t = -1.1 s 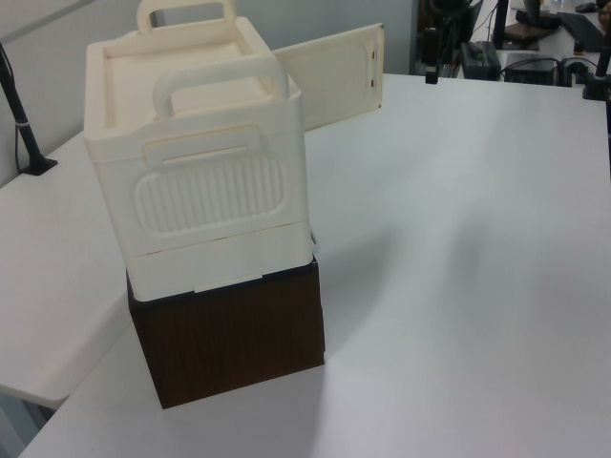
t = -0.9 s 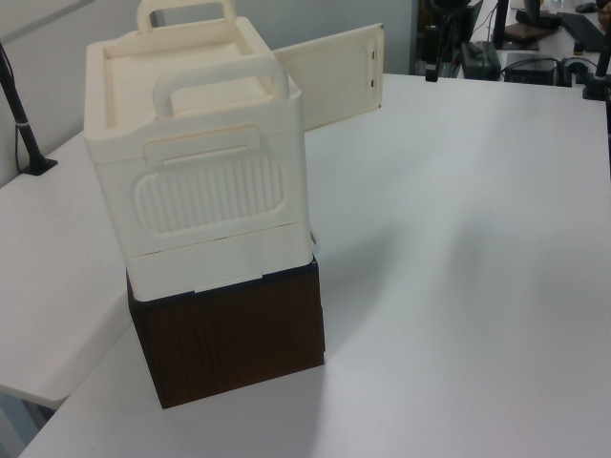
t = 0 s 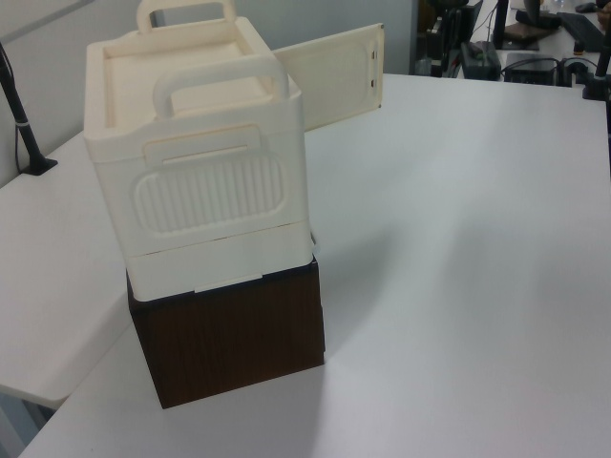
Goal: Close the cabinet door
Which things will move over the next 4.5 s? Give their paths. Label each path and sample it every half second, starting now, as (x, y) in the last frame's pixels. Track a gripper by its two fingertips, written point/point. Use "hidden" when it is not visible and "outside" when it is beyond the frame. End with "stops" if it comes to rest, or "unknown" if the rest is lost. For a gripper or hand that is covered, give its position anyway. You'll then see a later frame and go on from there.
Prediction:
cream plastic cabinet door: (327, 80) (327, 80) (327, 80) (329, 81) (334, 95) (318, 127) (291, 135) (284, 135) stops
gripper: (443, 68)/(438, 75) (427, 51)/(427, 51) (383, 8)/(383, 8) (356, 12)/(356, 12) (336, 43)/(336, 43) (332, 70)/(331, 70) (332, 72)/(331, 72) (348, 88)/(348, 88) (409, 72)/(409, 72) (448, 63)/(444, 69)

